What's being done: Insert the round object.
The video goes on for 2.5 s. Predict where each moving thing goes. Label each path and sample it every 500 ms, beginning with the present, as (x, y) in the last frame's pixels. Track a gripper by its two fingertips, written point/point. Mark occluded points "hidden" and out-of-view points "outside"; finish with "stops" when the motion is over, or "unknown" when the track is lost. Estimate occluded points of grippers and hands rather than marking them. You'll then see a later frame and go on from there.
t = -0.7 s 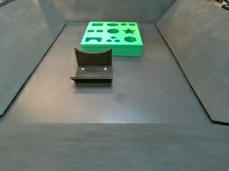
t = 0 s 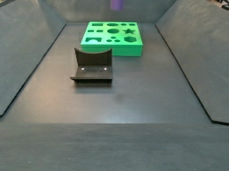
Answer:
purple cylinder: (117, 1) (114, 10) (115, 18) (111, 19) (113, 24) (114, 29)
robot gripper: outside (107, 8)/(121, 8) (108, 16)/(122, 16) (104, 17)/(118, 17) (106, 23)/(120, 23) (107, 27)/(121, 27)

